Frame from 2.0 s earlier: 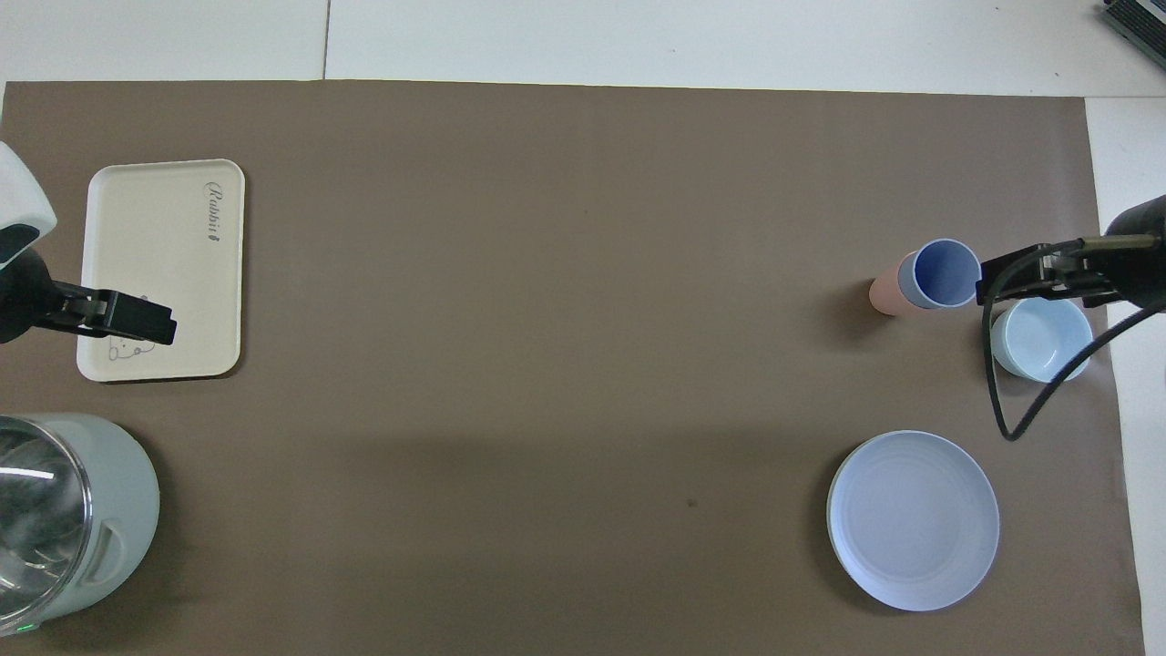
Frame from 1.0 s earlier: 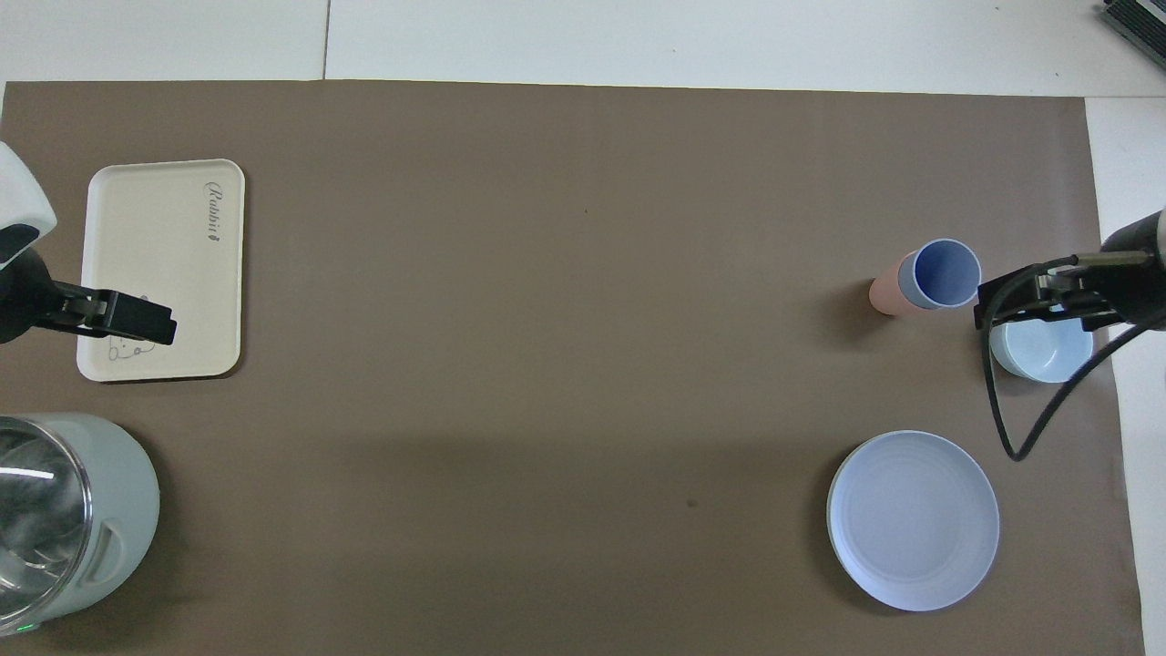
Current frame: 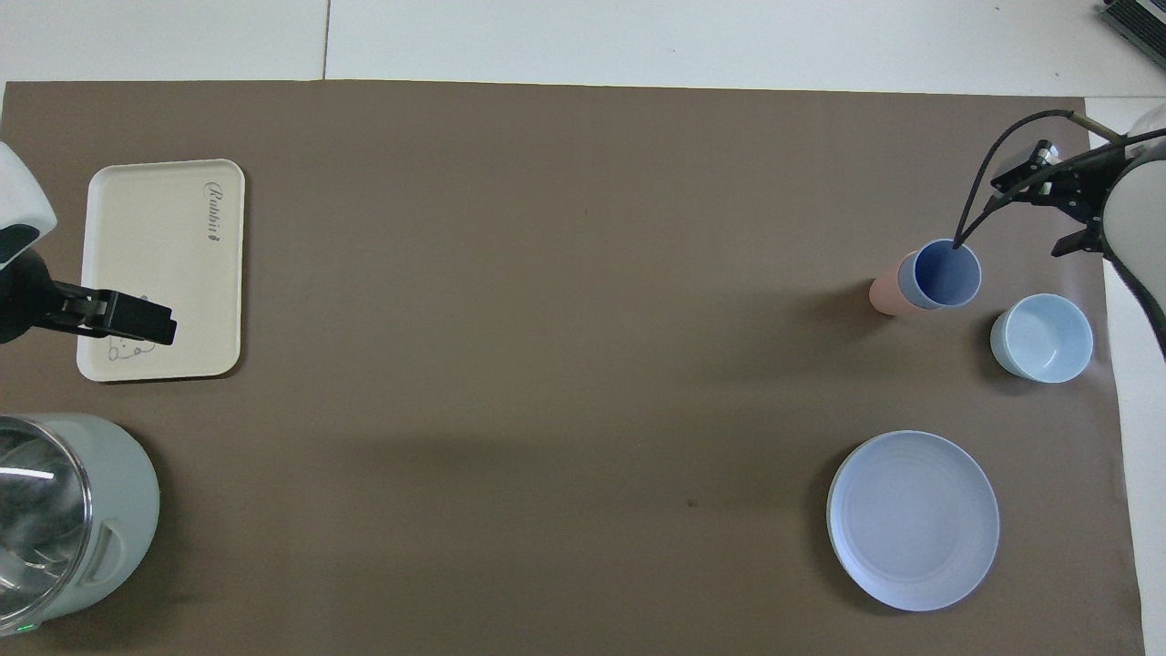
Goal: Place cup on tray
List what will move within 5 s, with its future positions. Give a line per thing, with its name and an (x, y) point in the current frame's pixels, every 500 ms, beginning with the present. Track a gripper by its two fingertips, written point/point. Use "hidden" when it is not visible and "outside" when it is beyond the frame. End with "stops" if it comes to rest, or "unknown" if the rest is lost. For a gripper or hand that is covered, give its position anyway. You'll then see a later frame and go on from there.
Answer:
blue cup: (933, 277) (933, 277) (933, 277) (933, 277) (933, 277) (931, 279) (918, 290) (846, 275) (739, 278) (681, 280) (672, 278)
pink cup: (911, 284) (911, 284) (911, 284) (911, 284) (911, 284) (911, 284) (898, 295) (835, 280) (736, 284) (682, 288) (674, 288)
robot's left gripper: (165, 331)/(66, 320) (165, 331)/(66, 320) (165, 331)/(66, 320) (165, 331)/(66, 320) (165, 331)/(66, 320) (165, 331)/(66, 320) (168, 332)/(70, 323) (277, 292)/(185, 310) (498, 275)/(418, 320) (615, 261)/(552, 305) (648, 262)/(588, 305)
robot's right gripper: (1054, 244)/(992, 204) (1019, 242)/(982, 188) (968, 276)/(940, 224) (938, 294)/(912, 242) (933, 305)/(908, 252) (914, 314)/(893, 259) (891, 324)/(874, 276) (842, 320)/(820, 265) (733, 329)/(714, 269) (679, 338)/(664, 274) (677, 336)/(662, 272)

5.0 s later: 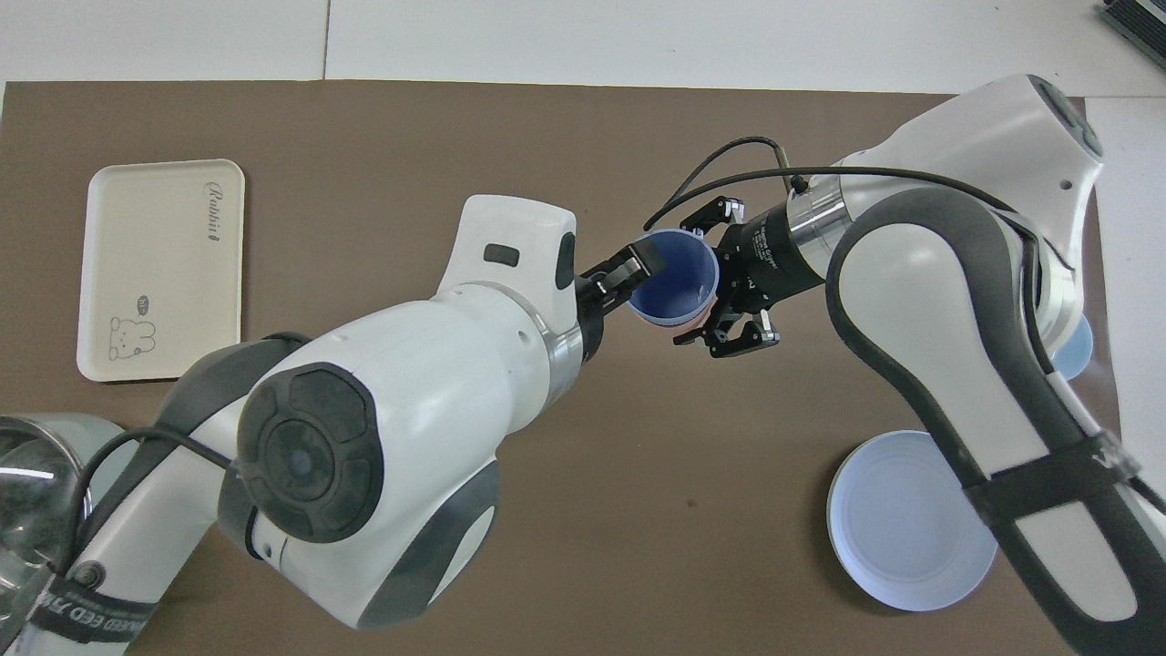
blue cup: (672, 279) (667, 267) (674, 247) (544, 213) (325, 201) (167, 242) (151, 267) (153, 282) stops
pink cup: (674, 288) (681, 281) (692, 268) (780, 245) (856, 239) (877, 253) (892, 260) (898, 262) stops
robot's left gripper: (645, 260)/(585, 303) (631, 274)/(623, 280) (633, 263)/(628, 268) (514, 223)/(509, 228) (244, 209)/(240, 212) (95, 244)/(91, 245) (110, 262)/(106, 263) (123, 263)/(95, 264) (117, 255)/(45, 249) (156, 305)/(80, 288) (231, 366)/(153, 351)
robot's right gripper: (677, 336)/(662, 272) (681, 331)/(667, 267) (698, 319)/(686, 254) (773, 286)/(765, 221) (844, 274)/(840, 216) (859, 286)/(857, 236) (873, 295)/(871, 247) (886, 296)/(888, 242) (924, 294)/(925, 231) (986, 292)/(967, 225) (967, 301)/(917, 250)

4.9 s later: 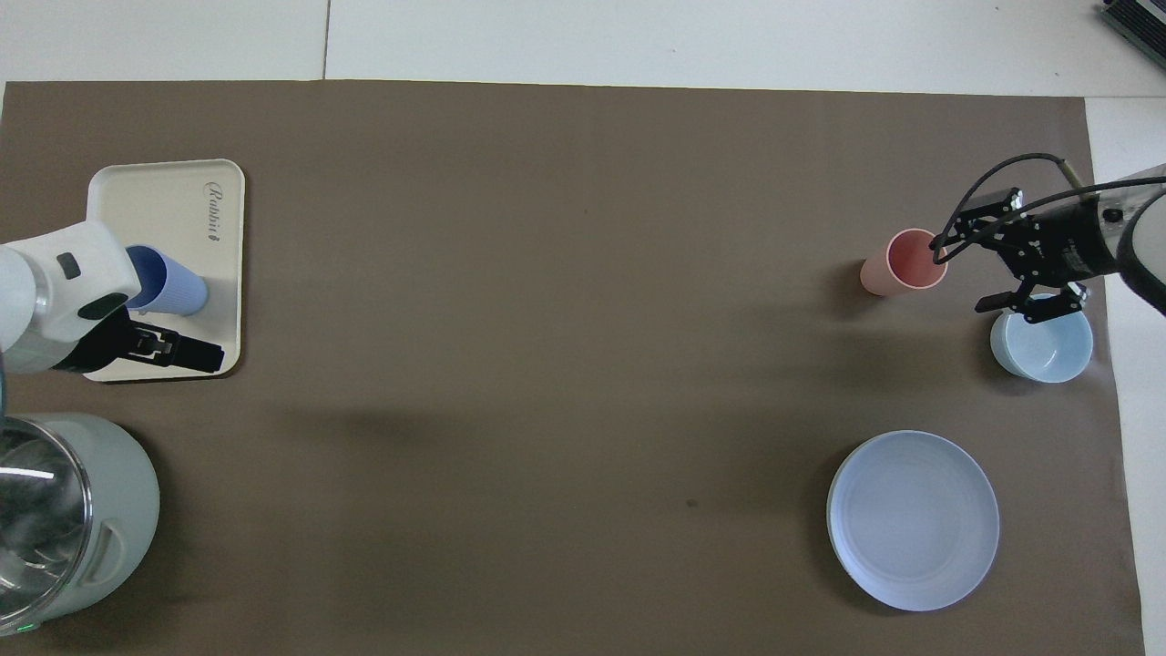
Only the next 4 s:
robot's left gripper: (215, 357)/(138, 341) (287, 369)/(203, 361) (201, 344)/(104, 334) (182, 325)/(86, 318) (167, 328)/(68, 320) (159, 329)/(55, 320) stops
robot's right gripper: (975, 302)/(933, 245) (963, 288)/(891, 256) (1035, 278)/(948, 252) (1076, 292)/(981, 273) (1075, 300)/(979, 282) stops

